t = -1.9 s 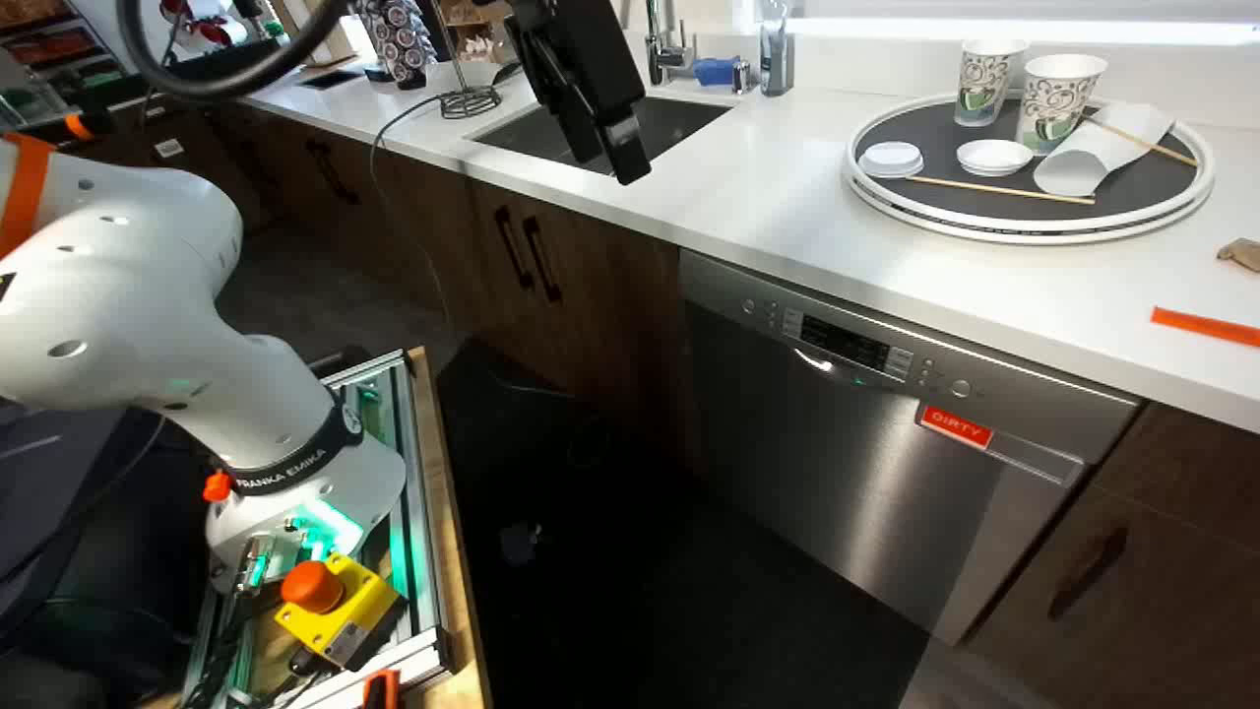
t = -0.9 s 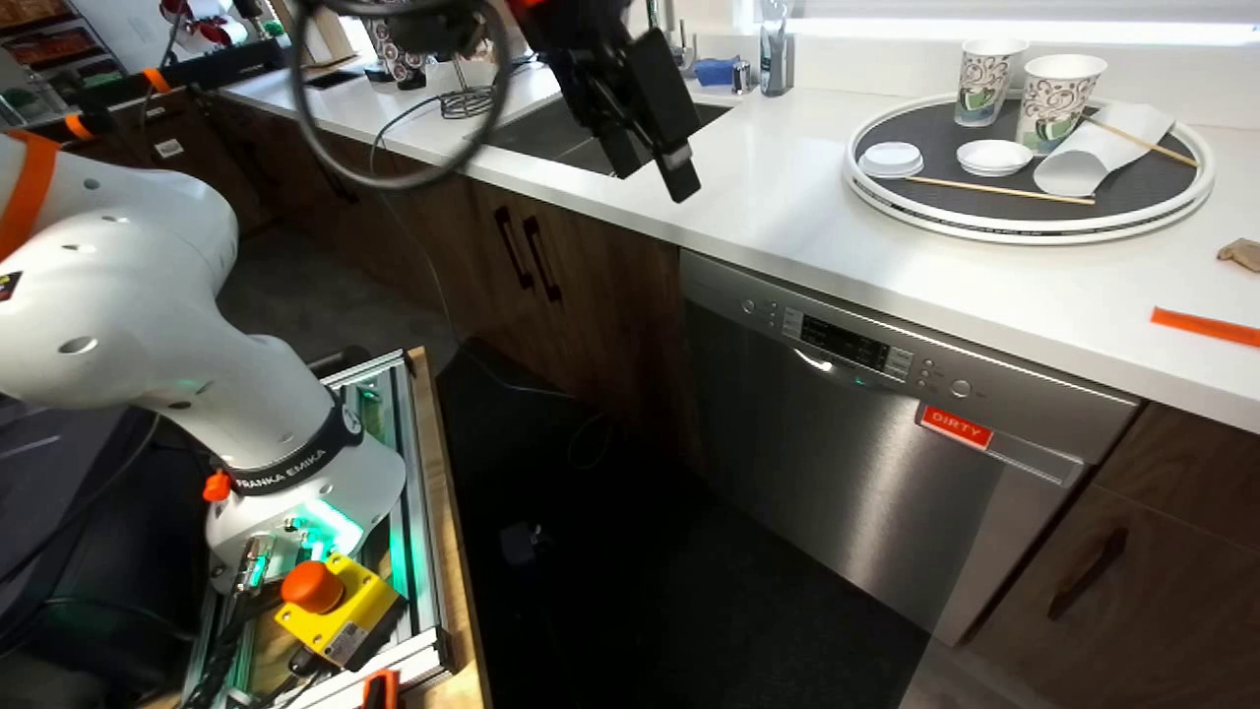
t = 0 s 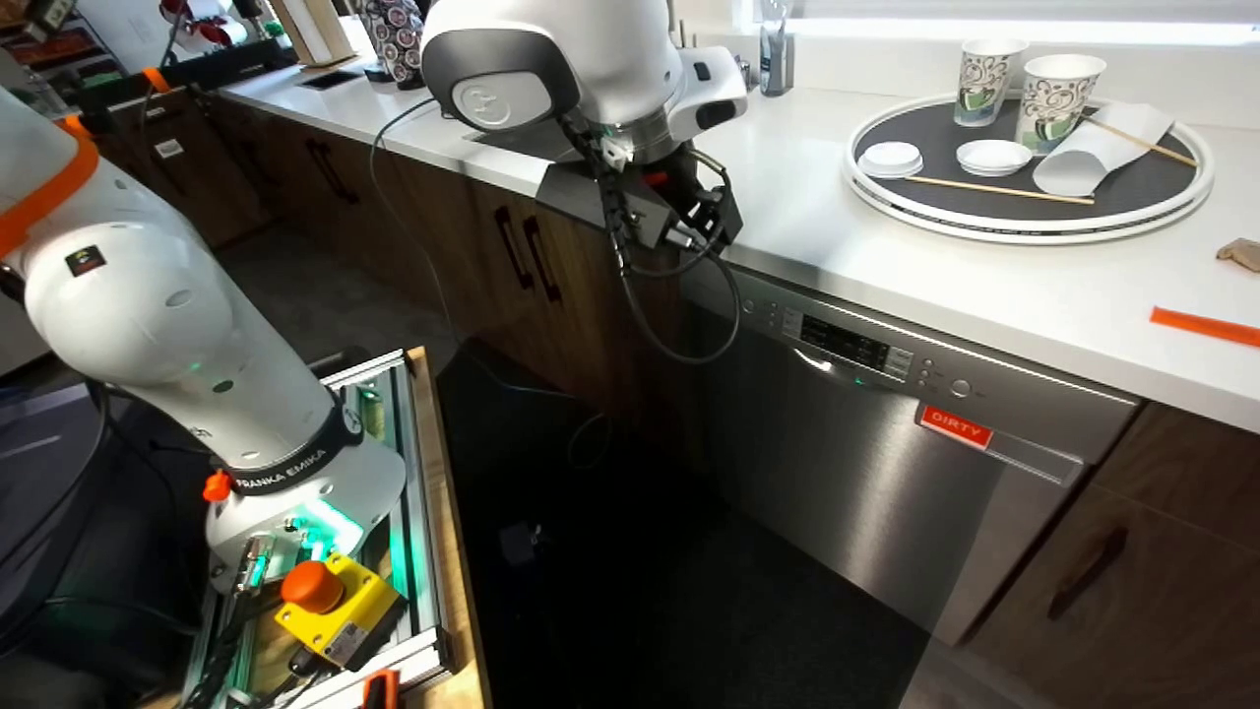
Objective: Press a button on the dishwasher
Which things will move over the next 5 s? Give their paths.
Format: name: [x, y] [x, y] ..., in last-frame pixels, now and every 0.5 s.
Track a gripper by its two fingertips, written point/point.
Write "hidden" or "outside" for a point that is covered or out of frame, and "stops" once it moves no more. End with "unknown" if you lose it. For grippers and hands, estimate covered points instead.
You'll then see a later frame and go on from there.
gripper: [716, 250]/[655, 227] [717, 275]/[660, 246] [732, 326]/[683, 288] [747, 354]/[704, 316] [757, 356]/[719, 322] [758, 341]/[742, 330] [754, 338]/[753, 338] [760, 338]/[759, 338] stops

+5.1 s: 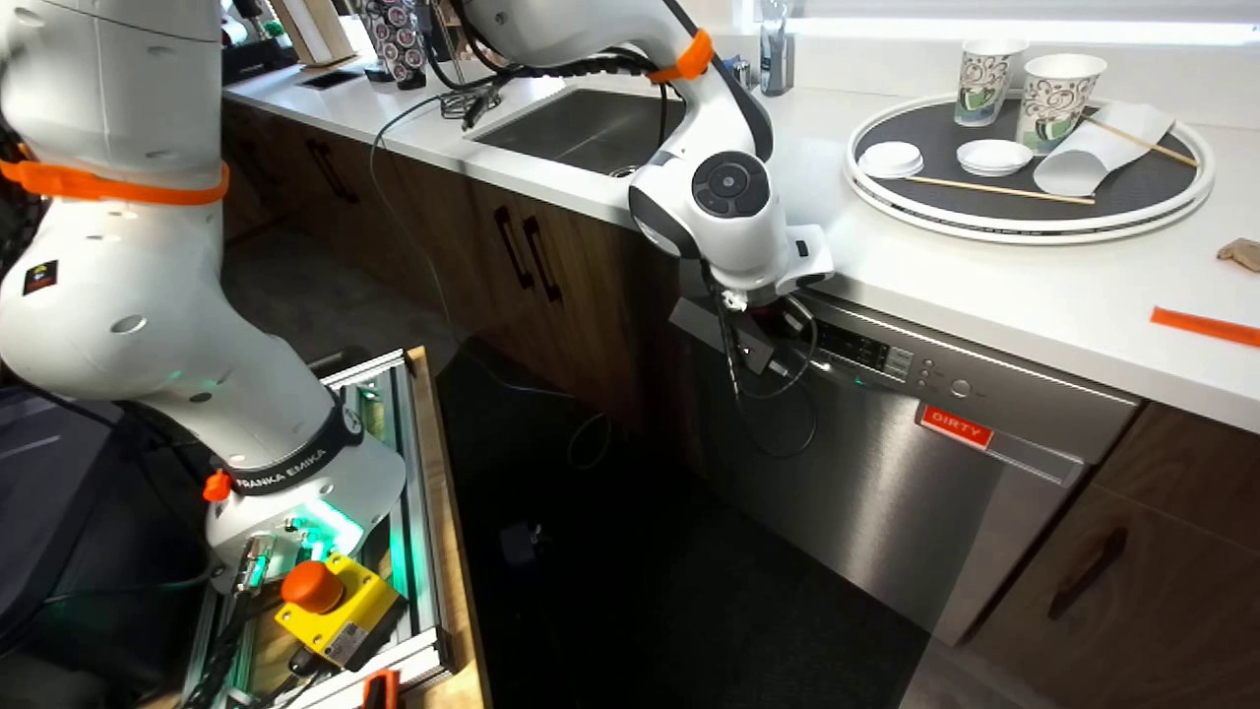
gripper: [768, 333]/[767, 332] [768, 333]/[767, 333] [768, 333]/[767, 333] [768, 333]/[767, 333] [768, 333]/[767, 332] [768, 333]/[767, 333] [766, 333]/[766, 333] [753, 348]/[752, 348] [747, 356]/[740, 351] [753, 358]/[719, 334] [764, 345]/[717, 315]

